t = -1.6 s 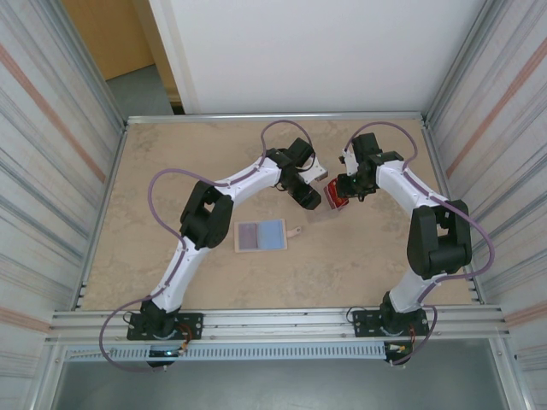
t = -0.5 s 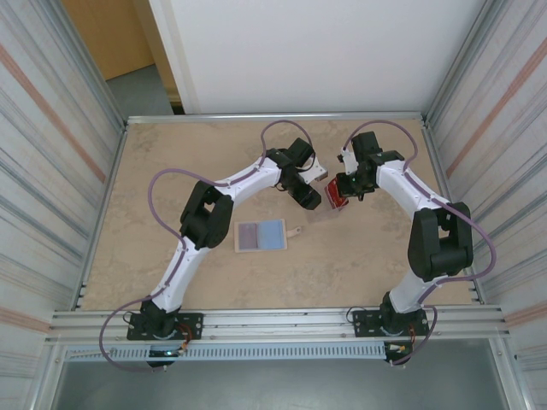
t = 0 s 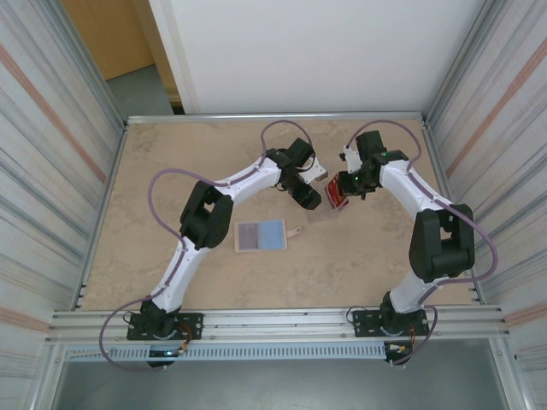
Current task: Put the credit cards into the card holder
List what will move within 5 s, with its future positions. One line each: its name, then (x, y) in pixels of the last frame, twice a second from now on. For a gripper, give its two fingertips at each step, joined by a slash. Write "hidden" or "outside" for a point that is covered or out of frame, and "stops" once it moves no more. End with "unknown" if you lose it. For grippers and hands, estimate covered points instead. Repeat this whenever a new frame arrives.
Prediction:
red credit card: (338, 188) (333, 180) (310, 189) (286, 202) (270, 201) (260, 197) (258, 198) (258, 200) (258, 202) (259, 202) (270, 208)
robot's left gripper: (303, 193)/(314, 205) (295, 185)/(308, 198) (262, 170)/(275, 182) (241, 189)/(249, 197) (250, 199)/(253, 204) (254, 198)/(254, 199) (254, 200)/(254, 200) (254, 202)/(254, 202) (254, 204)/(254, 204) (254, 204)/(254, 204) (245, 200)/(246, 202)
robot's right gripper: (341, 190)/(341, 190) (342, 176)/(342, 176) (322, 184)/(322, 184) (291, 204)/(291, 204) (276, 204)/(276, 204) (262, 200)/(262, 200) (269, 196)/(271, 195) (267, 198)/(269, 196) (269, 200)/(273, 198) (264, 206)/(265, 206) (276, 202)/(276, 202)

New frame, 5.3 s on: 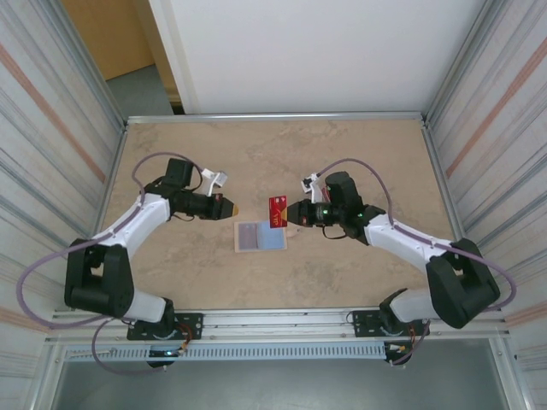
red credit card: (278, 212) (271, 222) (268, 228) (267, 233) (266, 236) stops
robot's left gripper: (238, 212)/(238, 212) (241, 230)/(242, 230) stops
robot's right gripper: (282, 214)/(282, 214) (275, 224)/(275, 224) (272, 230)/(272, 230) (272, 235)/(272, 235) stops

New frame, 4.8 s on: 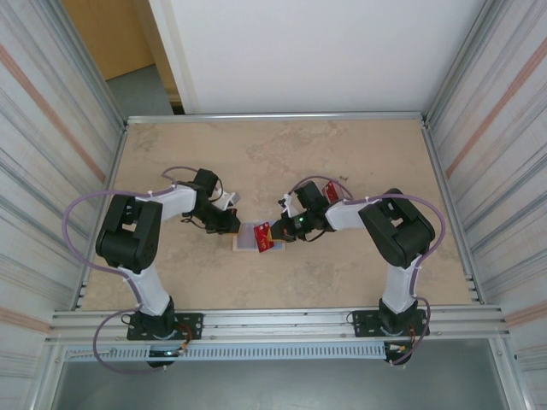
red credit card: (264, 237) (265, 237) (265, 237) (264, 236) (261, 234) (260, 233) (256, 235) (256, 234) (254, 234) stops
robot's right gripper: (269, 238)/(269, 238) (269, 238)/(270, 238) (269, 238)/(269, 238) (268, 237)/(268, 237) (266, 235)/(266, 235) (263, 233)/(263, 233) (261, 236)/(261, 236) (261, 236)/(261, 236) (259, 236)/(259, 236) stops

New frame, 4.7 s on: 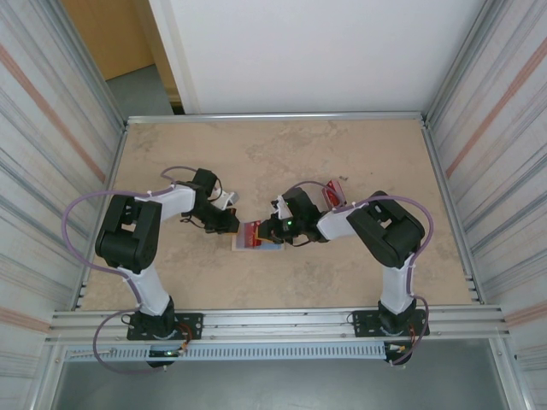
robot's right gripper: (256, 236)/(258, 237) (258, 237)/(262, 238) (256, 238)/(259, 239) (255, 239)/(259, 240) (255, 239)/(258, 239) (251, 238)/(255, 239) (250, 237)/(254, 238) (251, 236)/(256, 237) (269, 235)/(274, 236) (269, 237)/(275, 237) (267, 239)/(273, 240)

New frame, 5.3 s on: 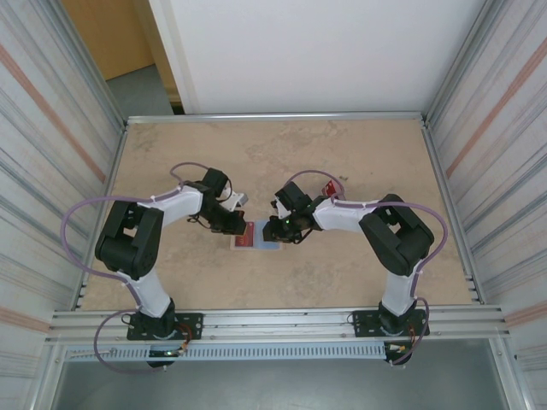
robot's left gripper: (245, 234)/(245, 234) (252, 230)/(254, 230) (256, 234)/(258, 234) (255, 236)/(257, 236) (255, 236)/(257, 236) (255, 236)/(257, 236) (255, 236)/(257, 236) (253, 235)/(255, 235) (252, 235)/(254, 235) (249, 231)/(251, 231) (225, 211)/(228, 211)
robot's right gripper: (265, 239)/(271, 239) (263, 237)/(269, 238) (262, 238)/(268, 238) (262, 238)/(267, 238) (265, 232)/(272, 233) (264, 223)/(271, 224) (263, 226)/(269, 227) (259, 226)/(265, 227) (257, 225)/(263, 226) (254, 225)/(260, 226) (241, 226)/(247, 227)

